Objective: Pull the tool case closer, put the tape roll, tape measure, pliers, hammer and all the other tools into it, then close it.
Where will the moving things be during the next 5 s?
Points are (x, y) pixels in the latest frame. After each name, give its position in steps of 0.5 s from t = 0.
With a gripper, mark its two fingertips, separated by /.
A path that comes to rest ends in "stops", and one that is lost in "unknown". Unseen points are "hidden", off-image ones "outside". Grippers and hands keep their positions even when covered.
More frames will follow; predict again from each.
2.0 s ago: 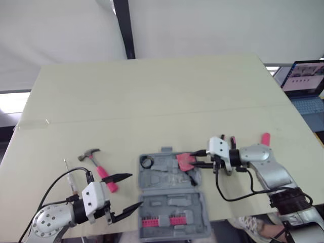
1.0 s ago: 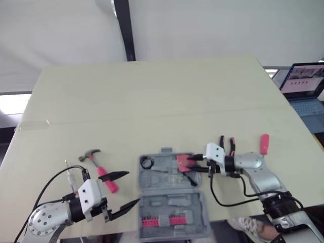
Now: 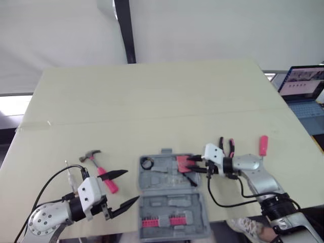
pink and black pliers: (227, 157) (231, 158) (233, 158) (233, 158) (232, 158) (233, 158) (233, 158) (231, 157) (228, 153) (203, 157) (180, 171)
clear tester screwdriver: (71, 179) (75, 175) (77, 173) (77, 173) (76, 174) (77, 173) (76, 174) (75, 174) (74, 175) (72, 177) (71, 177)
left gripper: (128, 171)/(140, 196) (113, 185)/(128, 207) (104, 196)/(121, 217) (117, 187)/(130, 212) (138, 168)/(148, 197) (144, 169)/(153, 198) (145, 169)/(154, 197) (145, 168)/(155, 196) (141, 167)/(151, 194) (127, 171)/(138, 197) (115, 177)/(128, 202)
right gripper: (186, 159)/(185, 167) (221, 182)/(217, 199) (245, 196)/(239, 220) (248, 193)/(242, 216) (241, 184)/(238, 202) (226, 174)/(236, 186) (222, 171)/(235, 177) (225, 169)/(234, 171) (232, 162)/(233, 165) (217, 159)/(215, 167) (194, 169)/(194, 175)

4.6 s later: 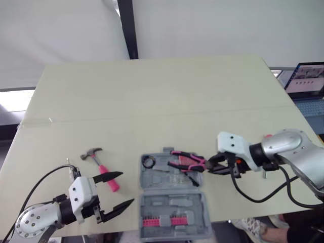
pink and black pliers: (193, 162) (176, 173) (166, 177) stops
left gripper: (123, 173)/(135, 199) (113, 178)/(126, 203) (109, 180)/(123, 204) (110, 180)/(124, 203) (112, 179)/(126, 203) (114, 178)/(127, 202) (116, 176)/(129, 200) (115, 176)/(129, 201) (116, 175)/(130, 199) (118, 176)/(130, 200) (119, 177)/(132, 200)
right gripper: (208, 161)/(208, 171) (190, 171)/(191, 176) (180, 174)/(180, 179) (177, 174)/(178, 180) (176, 173)/(176, 181) (170, 172)/(170, 178) (164, 171)/(164, 174) (165, 172)/(165, 175) (164, 172)/(164, 175) (164, 173)/(164, 176) (183, 162)/(183, 164)

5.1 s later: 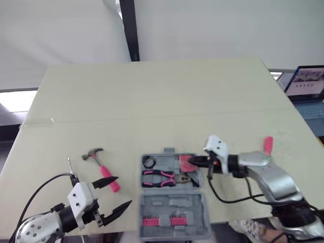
pink tape measure: (188, 163) (189, 163) (189, 163) (189, 163) (189, 163) (190, 163) (190, 162) (189, 162) (188, 159) (187, 155) (187, 152)
pink and black pliers: (166, 179) (167, 178) (167, 178) (167, 178) (167, 178) (167, 178) (167, 178) (166, 178) (166, 176) (166, 172) (166, 168)
grey tool case: (174, 195) (174, 195) (174, 195) (174, 195) (174, 195) (174, 195) (174, 194) (174, 194) (175, 192) (176, 187) (176, 183)
left gripper: (119, 177)/(132, 200) (102, 190)/(118, 210) (114, 190)/(123, 202) (126, 191)/(129, 194) (136, 191)/(137, 193) (142, 189)/(143, 191) (144, 188)/(145, 190) (145, 188)/(146, 190) (146, 187)/(147, 189) (147, 184)/(148, 186) (148, 180)/(149, 181)
right gripper: (188, 159)/(188, 161) (232, 180)/(225, 201) (229, 182)/(225, 195) (225, 185)/(224, 189) (219, 186)/(219, 188) (211, 189)/(211, 191) (204, 189)/(204, 191) (200, 189)/(200, 190) (198, 184)/(199, 186) (198, 179)/(198, 180) (198, 175)/(198, 177)

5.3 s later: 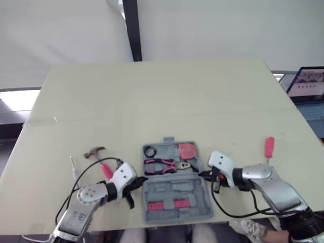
pink and black pliers: (166, 167) (165, 163) (164, 161) stops
grey tool case: (175, 181) (173, 177) (172, 175) stops
left gripper: (147, 178)/(148, 179) (146, 174)/(147, 176) (145, 172)/(146, 174) (144, 171)/(145, 172) (142, 170)/(143, 172) (131, 167)/(132, 168) (110, 183)/(112, 185) (94, 200)/(107, 213) (87, 198)/(109, 210) (82, 189)/(102, 192) (76, 180)/(92, 178)
right gripper: (197, 174)/(198, 176) (196, 171)/(196, 172) (194, 168)/(194, 170) (194, 167)/(194, 169) (199, 169)/(199, 170) (214, 171)/(214, 173) (230, 181)/(228, 186) (237, 186)/(231, 200) (232, 175)/(226, 198) (230, 167)/(225, 192) (233, 163)/(228, 188)

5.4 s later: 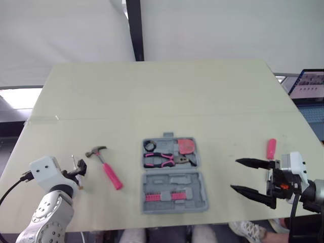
clear tester screwdriver: (77, 173) (77, 173) (77, 172) (76, 172) (87, 167) (116, 168) (147, 174) (160, 172) (167, 177) (171, 176) (172, 175)
left gripper: (71, 172)/(84, 167) (72, 177)/(87, 173) (74, 176)/(86, 173) (74, 175)/(79, 174) (88, 167)/(91, 168) (118, 166)/(119, 169) (146, 173)/(148, 176) (159, 172)/(160, 174) (166, 175)/(167, 178) (170, 174)/(171, 177) (171, 173)/(172, 176)
right gripper: (235, 160)/(230, 185) (237, 158)/(231, 183) (239, 157)/(232, 181) (240, 156)/(232, 180) (239, 156)/(233, 181) (239, 158)/(234, 185) (240, 161)/(236, 188) (240, 163)/(236, 190) (242, 164)/(236, 190) (243, 164)/(237, 189) (245, 165)/(239, 190)

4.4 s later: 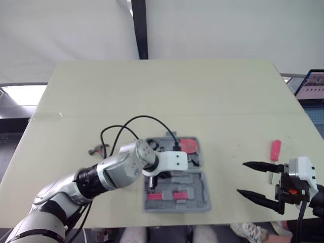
left gripper: (170, 175)/(171, 177) (171, 174)/(172, 176) (170, 172)/(171, 175) (168, 171)/(170, 174) (166, 170)/(167, 172) (171, 172)/(172, 174) (170, 174)/(171, 176) (171, 174)/(172, 176) stops
right gripper: (242, 164)/(236, 189) (245, 165)/(238, 190) (246, 165)/(239, 191) (247, 166)/(240, 192) (247, 167)/(240, 192) (249, 167)/(242, 193) (252, 168)/(245, 194) (253, 168)/(246, 193) stops

